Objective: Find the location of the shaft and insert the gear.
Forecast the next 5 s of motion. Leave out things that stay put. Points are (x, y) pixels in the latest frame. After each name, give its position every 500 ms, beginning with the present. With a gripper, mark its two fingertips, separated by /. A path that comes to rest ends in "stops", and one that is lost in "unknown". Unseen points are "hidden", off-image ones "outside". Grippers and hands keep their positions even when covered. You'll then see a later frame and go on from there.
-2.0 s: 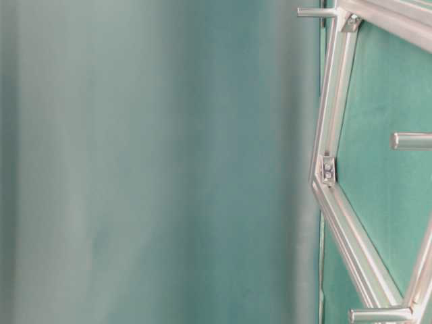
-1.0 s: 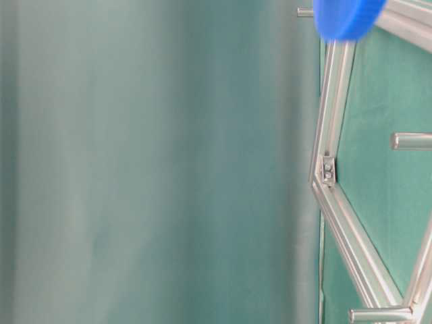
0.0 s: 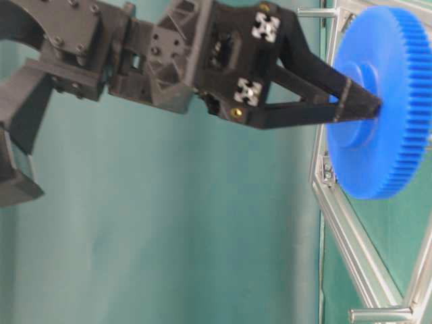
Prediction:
large blue plastic gear: (380, 103) (386, 122) (393, 141) (399, 160) (395, 157) (391, 153) (388, 149) (389, 146) (391, 143) (393, 139) (419, 113)
aluminium frame with steel shafts: (385, 165) (385, 165) (385, 165) (385, 165) (385, 165) (385, 165) (385, 165) (385, 165) (385, 165) (385, 165) (388, 156)
black robot gripper: (379, 106)/(356, 106) (390, 128)/(364, 125) (400, 149)/(372, 144) (410, 171)/(380, 164) (402, 166)/(375, 159) (394, 160)/(369, 154) (386, 154)/(363, 149) (388, 151)/(365, 145) (391, 148)/(367, 142) (393, 145)/(369, 139) (429, 109)/(396, 111)

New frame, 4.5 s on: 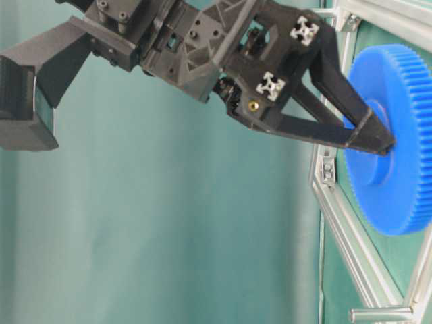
large blue plastic gear: (394, 139) (420, 112) (420, 111) (419, 111) (417, 110) (419, 111) (424, 114) stops
aluminium frame with steel shafts: (385, 165) (388, 155) stops
black robot gripper: (393, 145)/(369, 139) (431, 107)/(397, 109) (431, 107)/(397, 109) (431, 106)/(394, 109) (431, 106)/(392, 109) (431, 104)/(390, 109) (431, 99)/(390, 109) (377, 107)/(340, 119) (314, 112)/(285, 125) (276, 89)/(255, 100) (254, 49)/(239, 54)

